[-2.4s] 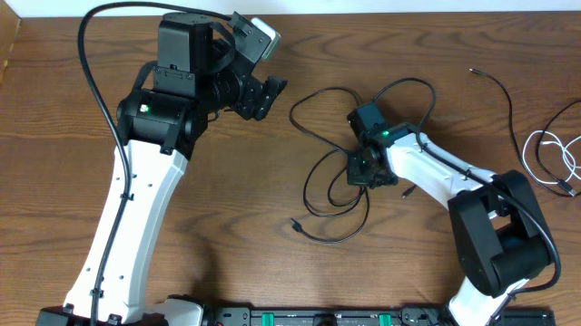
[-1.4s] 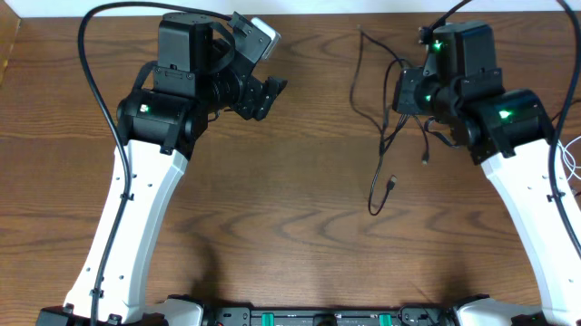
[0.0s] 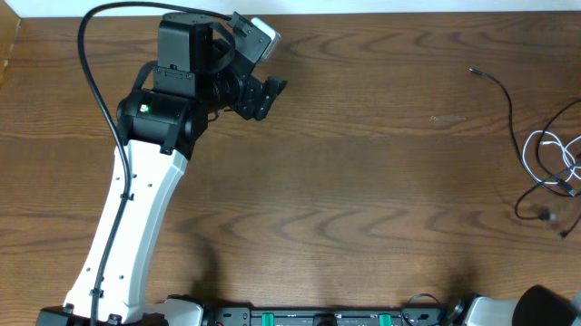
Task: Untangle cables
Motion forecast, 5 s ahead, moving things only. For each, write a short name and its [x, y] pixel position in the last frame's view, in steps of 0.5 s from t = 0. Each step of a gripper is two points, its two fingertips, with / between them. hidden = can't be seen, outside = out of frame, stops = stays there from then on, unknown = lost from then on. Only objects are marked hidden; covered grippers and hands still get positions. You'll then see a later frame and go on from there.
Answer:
black USB cable: [558, 195] [552, 179] [546, 169] [543, 155] [541, 150] stops
robot's right gripper: outside outside outside outside [557, 29]/outside [502, 37]/[559, 50] [493, 37]/[551, 49] [494, 38]/[553, 49] [504, 69]/[560, 81] [519, 105]/[569, 123] [521, 120]/[568, 140]

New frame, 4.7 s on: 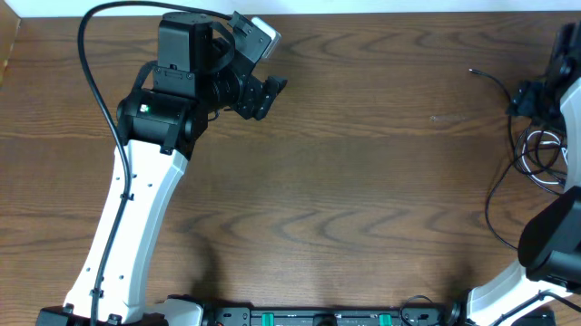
robot's left gripper: [254, 54]/[284, 81] [254, 54]/[284, 81] [254, 54]/[284, 81] [254, 54]/[284, 81] [235, 32]/[268, 61] [184, 7]/[227, 24] [132, 1]/[183, 9] [156, 5]/[203, 13] [170, 18]/[214, 25] [161, 29]/[217, 36] [161, 29]/[217, 37]
robot's right gripper: [526, 114]/[574, 133] [516, 121]/[561, 140] [508, 122]/[551, 141] [487, 80]/[535, 93] [411, 72]/[459, 72] [383, 22]/[438, 15] [418, 12]/[478, 7] [414, 18]/[473, 13] [443, 31]/[499, 35] [437, 32]/[493, 36] [437, 39]/[493, 43]

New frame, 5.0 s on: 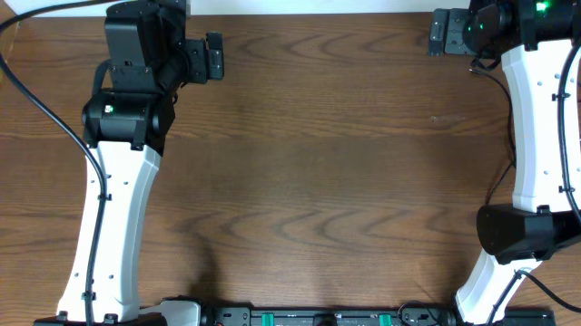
robot's left gripper: [161, 29]/[217, 37] [161, 29]/[217, 37] [161, 29]/[217, 37] [162, 37]/[218, 45] [162, 37]/[217, 44] [163, 38]/[217, 45] [156, 31]/[214, 39] [144, 29]/[206, 34] [122, 56]/[191, 60] [97, 111]/[174, 115] [94, 164]/[169, 166]

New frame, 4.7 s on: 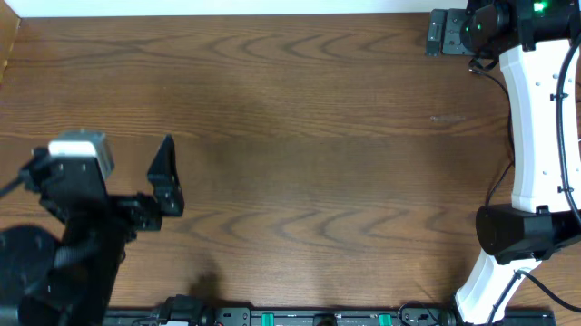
robot's left gripper: [95, 134]/[172, 138] [97, 178]/[170, 179] [100, 211]/[172, 212] [106, 233]/[176, 234] [114, 243]/[181, 243] [118, 204]/[182, 203] [136, 170]/[194, 171] [152, 171]/[205, 171] [169, 183]/[216, 182] [168, 184]/[215, 182] [164, 185]/[211, 182]

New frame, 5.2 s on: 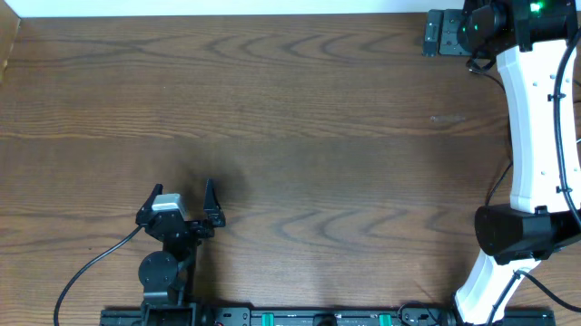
robot's right gripper: [432, 40]/[488, 43] [432, 40]/[488, 43] [432, 40]/[488, 43] [432, 41]/[488, 44] [434, 28]/[491, 31] [416, 6]/[481, 5] [484, 50]/[552, 57] [487, 104]/[556, 110] [479, 145]/[543, 150] [471, 161]/[531, 165] [468, 166]/[525, 170]

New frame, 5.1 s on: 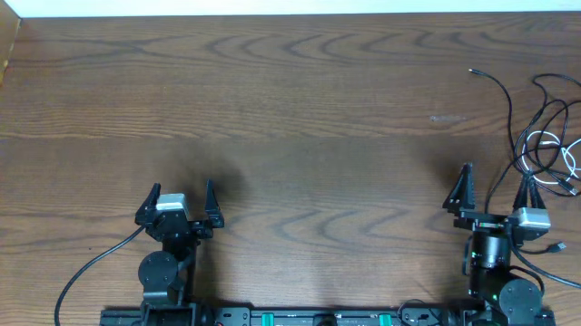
robot's right gripper: [466, 166]/[523, 171] [471, 166]/[527, 173] [458, 172]/[510, 179] [447, 179]/[499, 182] stops

